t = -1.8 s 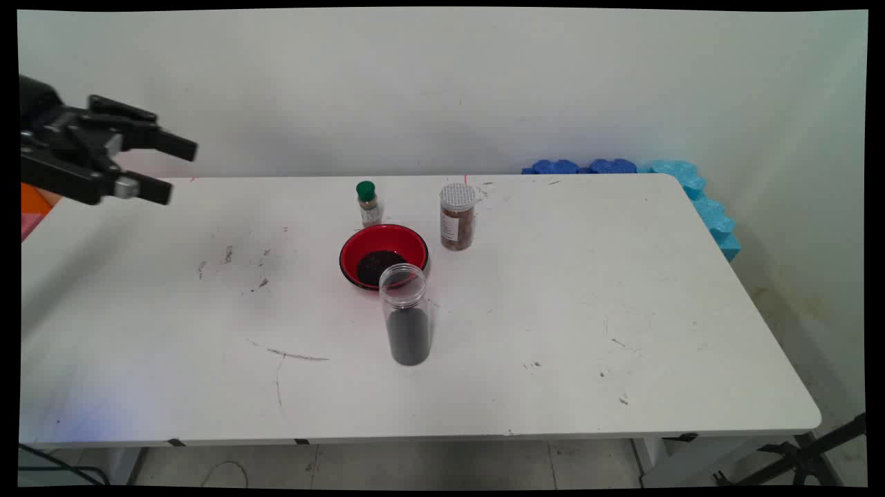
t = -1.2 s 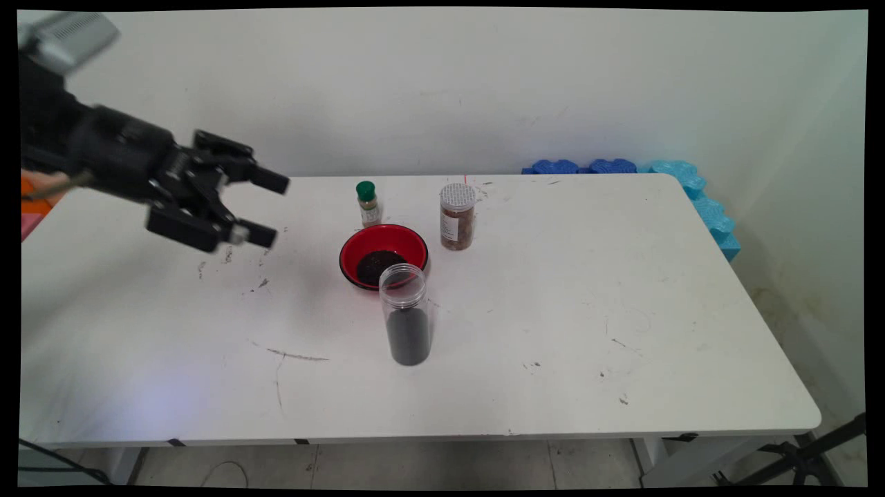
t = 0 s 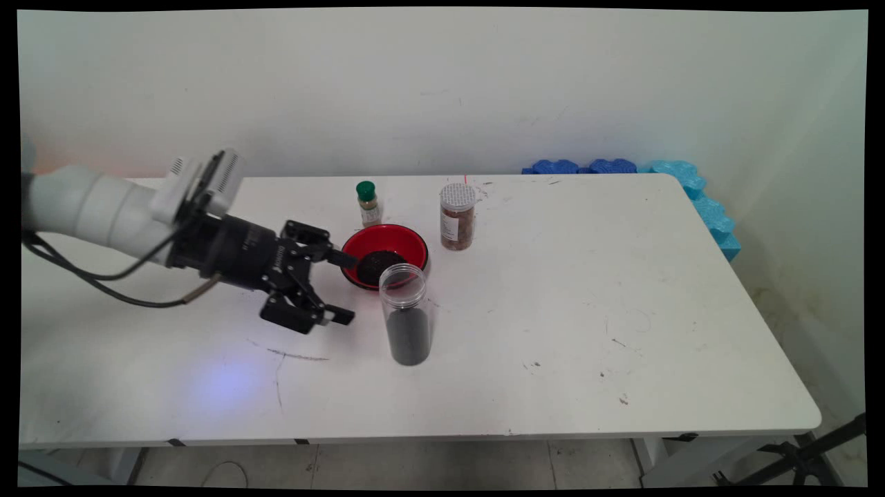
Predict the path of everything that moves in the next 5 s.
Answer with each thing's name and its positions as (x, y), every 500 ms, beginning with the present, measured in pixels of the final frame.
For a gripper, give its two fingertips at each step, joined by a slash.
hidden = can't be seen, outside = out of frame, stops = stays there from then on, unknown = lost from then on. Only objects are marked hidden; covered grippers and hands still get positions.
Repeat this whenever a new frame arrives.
clear plastic jar of black seeds: (407, 315) (407, 315) (407, 315) (407, 315) (404, 316) (395, 301) (381, 270) (366, 239) (359, 225) (356, 230) (358, 236)
black two-finger robot gripper: (353, 318)/(355, 264) (385, 322)/(385, 271) (401, 327)/(401, 272) (413, 322)/(411, 282) (411, 321)/(408, 288) (400, 307)/(398, 275) (384, 271)/(385, 240) (372, 226)/(375, 204) (366, 198)/(363, 193) (364, 195)/(347, 207) (368, 199)/(346, 218)

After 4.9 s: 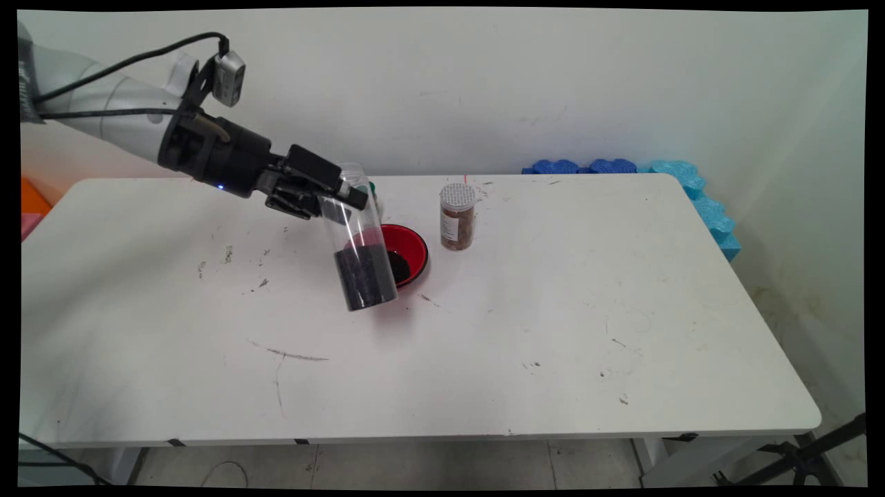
clear plastic jar of black seeds: (357, 236) (369, 233) (380, 230) (390, 227) (397, 218) (400, 214) (402, 210) (405, 207) (409, 202) stops
black two-finger robot gripper: (366, 200)/(344, 218) (375, 191)/(354, 219) (383, 182)/(362, 220) (390, 180)/(363, 223) (396, 176)/(371, 221) (397, 177)/(378, 222) (398, 177)/(383, 224) (400, 176)/(387, 223) (402, 173)/(391, 220) stops

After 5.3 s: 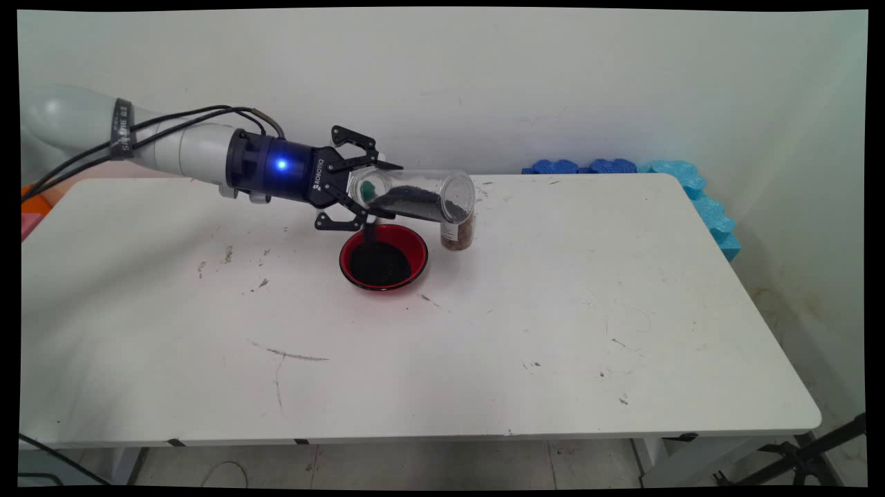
clear plastic jar of black seeds: (411, 195) (412, 193) (413, 193) (413, 198) (411, 213) (405, 227) (404, 222) (403, 215) (405, 190) (404, 166) (403, 150)
black two-finger robot gripper: (402, 167)/(396, 215) (404, 166)/(397, 215) (404, 167)/(398, 215) (405, 169)/(398, 217) (405, 178)/(393, 224) (404, 185)/(386, 224) (406, 182)/(387, 213) (408, 178)/(387, 199) (409, 155)/(392, 168) (409, 135)/(395, 144) (412, 124)/(404, 124)

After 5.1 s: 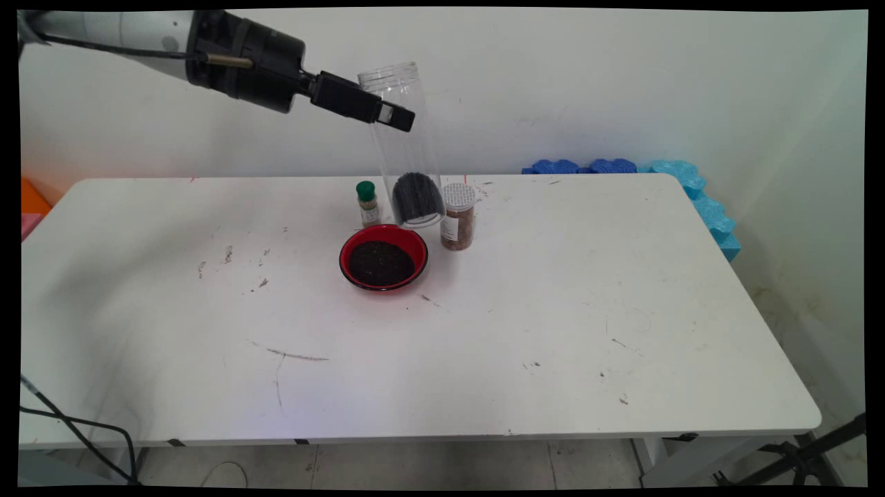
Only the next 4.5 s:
clear plastic jar of black seeds: (402, 146) (401, 148) (402, 153) (398, 159) (395, 177) (402, 215) (413, 260) (421, 285) (426, 300) (427, 305)
black two-finger robot gripper: (412, 121)/(407, 119) (409, 133)/(408, 112) (407, 147)/(411, 115) (402, 159)/(409, 123) (399, 179)/(406, 140) (408, 219)/(412, 178) (422, 265)/(422, 224) (431, 289)/(428, 251) (437, 302)/(431, 268) (438, 308)/(431, 275)

